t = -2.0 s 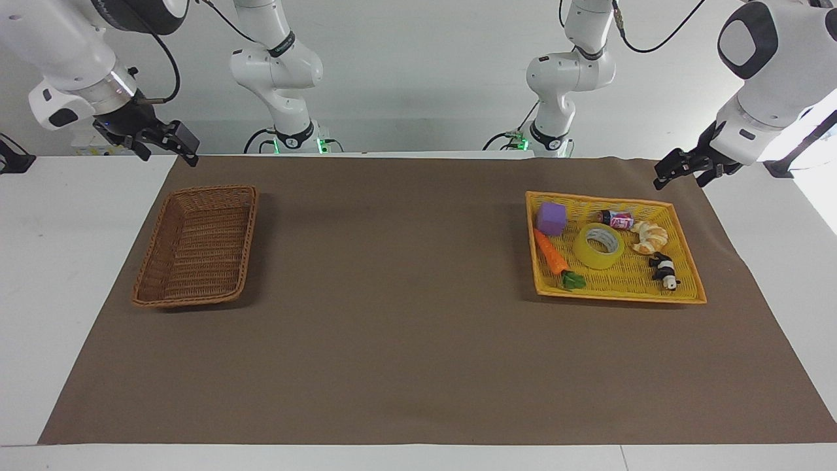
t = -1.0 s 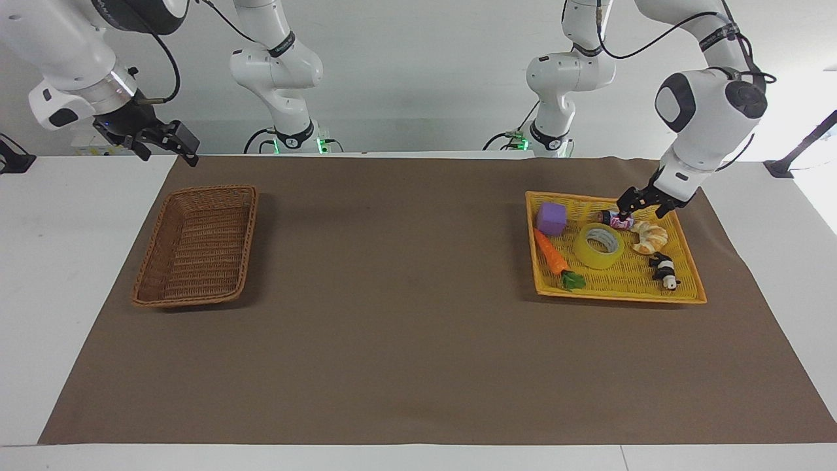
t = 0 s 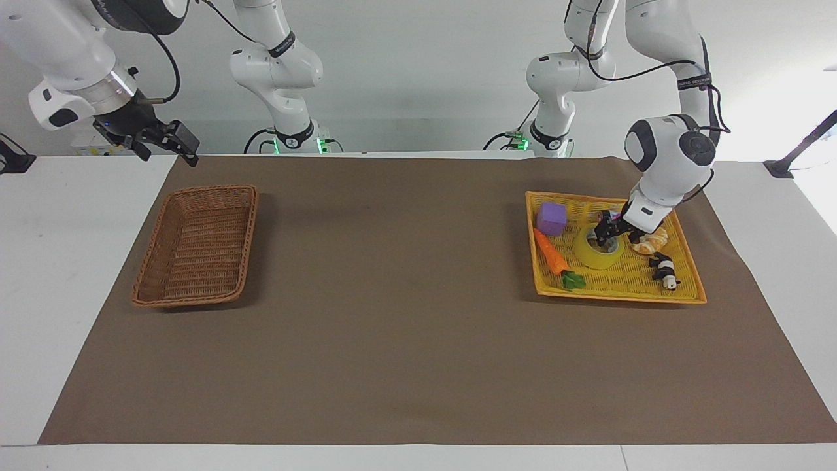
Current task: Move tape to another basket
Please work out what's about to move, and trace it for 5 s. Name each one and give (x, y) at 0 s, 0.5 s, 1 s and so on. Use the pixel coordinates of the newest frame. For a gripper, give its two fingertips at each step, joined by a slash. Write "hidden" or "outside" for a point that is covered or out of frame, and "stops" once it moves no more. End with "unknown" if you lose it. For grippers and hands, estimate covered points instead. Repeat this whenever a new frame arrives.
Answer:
yellow tape roll: (599, 246) (596, 247) (601, 245) (580, 235) (490, 223) (462, 216) stops
robot's left gripper: (601, 244)/(631, 240) (595, 251)/(615, 249) (611, 251)/(619, 250) (596, 251)/(603, 249) (504, 242)/(511, 241) (467, 218)/(475, 217) (476, 220)/(484, 219) stops
robot's right gripper: (149, 157)/(193, 162) (149, 157)/(193, 162) (149, 157)/(193, 162) (149, 157)/(193, 162) (149, 157)/(193, 162) (162, 162)/(204, 160) (231, 185)/(263, 168) (322, 196)/(343, 168) (401, 217)/(417, 197) (423, 219)/(440, 205) (437, 214)/(456, 200)

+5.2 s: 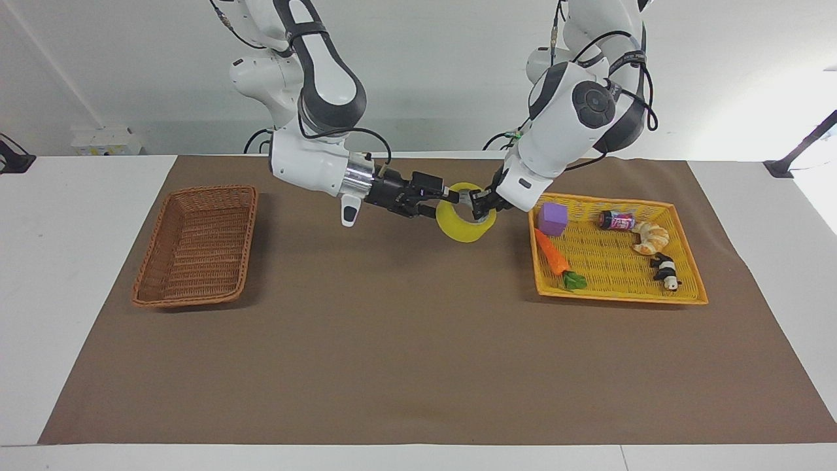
yellow tape roll: (466, 212) (467, 212) (467, 214) (449, 224) (373, 237) (243, 237) (207, 233) (213, 233) (213, 235) (211, 239) (209, 242)
robot's left gripper: (476, 217)/(484, 216) (478, 217)/(486, 216) (477, 217)/(486, 216) (482, 209)/(515, 204) (601, 191)/(635, 184) (687, 189)/(719, 183) (682, 189)/(715, 184) (683, 190)/(716, 184) (673, 193)/(713, 188) (679, 191)/(719, 185) (682, 190)/(723, 185)
robot's right gripper: (438, 213)/(457, 199) (446, 214)/(458, 204) (447, 215)/(459, 205) (438, 223)/(449, 214) (348, 246)/(358, 237) (225, 235)/(233, 227) (190, 234)/(197, 224) (197, 234)/(206, 224) (194, 237)/(207, 223) (149, 241)/(177, 223) (118, 223)/(159, 209)

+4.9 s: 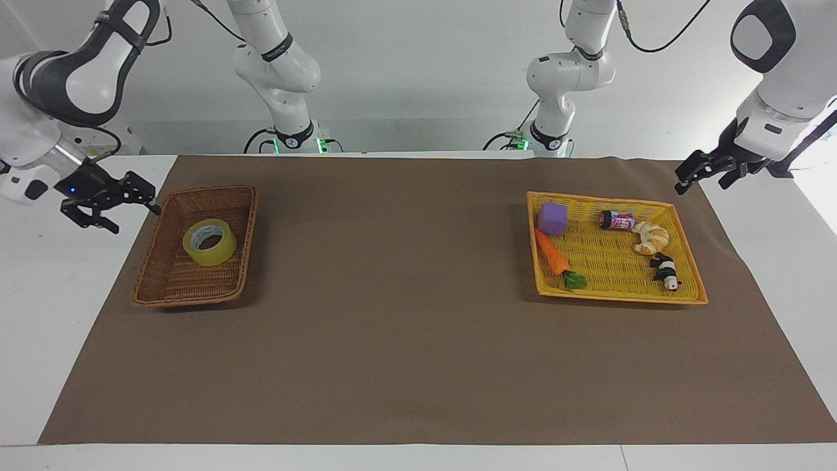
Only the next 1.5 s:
robot's left gripper: (681, 190)/(722, 185) (678, 189)/(720, 184) (649, 183)/(693, 182) (644, 186)/(688, 186)
robot's right gripper: (119, 230)/(158, 213) (147, 184)/(189, 178) (152, 159)/(200, 158) (150, 166)/(197, 166)

